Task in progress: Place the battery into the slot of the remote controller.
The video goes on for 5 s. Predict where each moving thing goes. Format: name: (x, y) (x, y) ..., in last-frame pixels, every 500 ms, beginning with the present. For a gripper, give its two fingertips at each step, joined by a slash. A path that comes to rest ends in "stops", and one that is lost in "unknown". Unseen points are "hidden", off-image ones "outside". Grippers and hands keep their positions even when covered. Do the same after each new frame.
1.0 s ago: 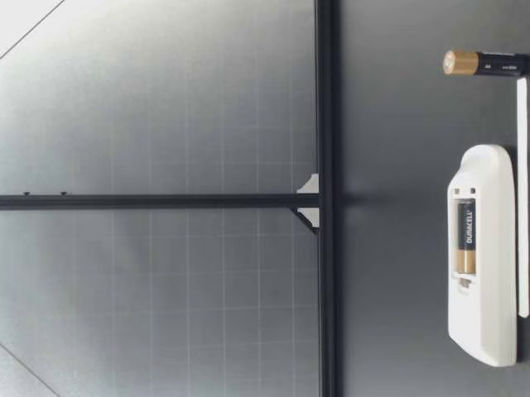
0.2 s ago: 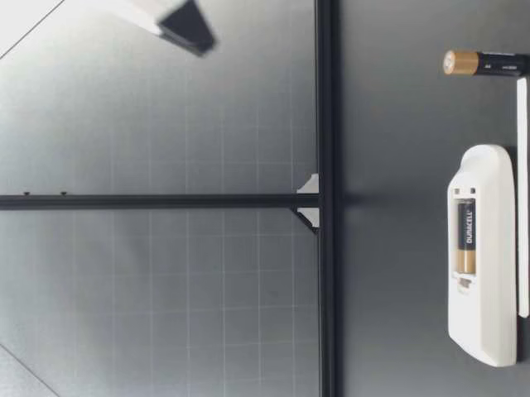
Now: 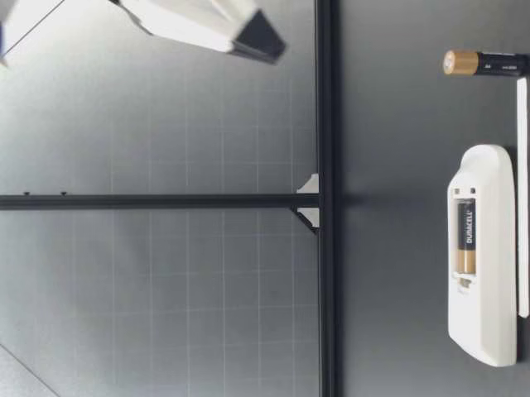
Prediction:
black and copper AA battery: (487, 64) (487, 64) (487, 64) (487, 64) (487, 64) (485, 66) (356, 138) (379, 184) (413, 211) (442, 220) (455, 226)
robot's left gripper: outside outside outside outside outside outside outside (365, 344)/(365, 344) (424, 323)/(424, 323) (437, 324)/(437, 324) (437, 324)/(437, 324)
robot's right gripper: (235, 43)/(235, 43) (336, 48)/(316, 65) (389, 52)/(362, 68) (419, 50)/(389, 67) (443, 50)/(411, 66) (434, 55)/(420, 62) (320, 102)/(314, 106) (314, 153)/(310, 153) (364, 178)/(357, 177) (403, 190)/(395, 188) (415, 196)/(406, 194)

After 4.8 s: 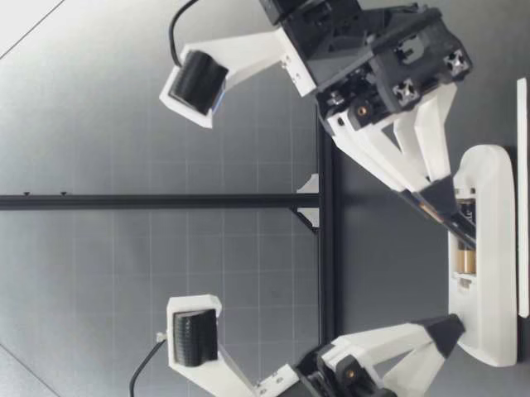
black and copper AA battery: (452, 224) (460, 229) (466, 232) (468, 232) (468, 233) (469, 234) stops
robot's left gripper: (437, 324)/(437, 324) (437, 324)/(437, 324) (437, 324)/(437, 324) (438, 326)/(438, 326) (440, 327)/(440, 327) (442, 326)/(442, 326) (442, 326)/(442, 326) (441, 325)/(441, 325) (413, 249)/(413, 249) (448, 218)/(448, 218) (332, 241)/(332, 241)
robot's right gripper: (407, 191)/(398, 189) (429, 199)/(419, 196) (427, 205)/(400, 197) (302, 194)/(343, 156) (371, 161)/(371, 160) (401, 168)/(401, 168) (412, 182)/(412, 182) (428, 179)/(428, 179) (349, 113)/(349, 113) (351, 108)/(351, 108) (247, 126)/(247, 126)

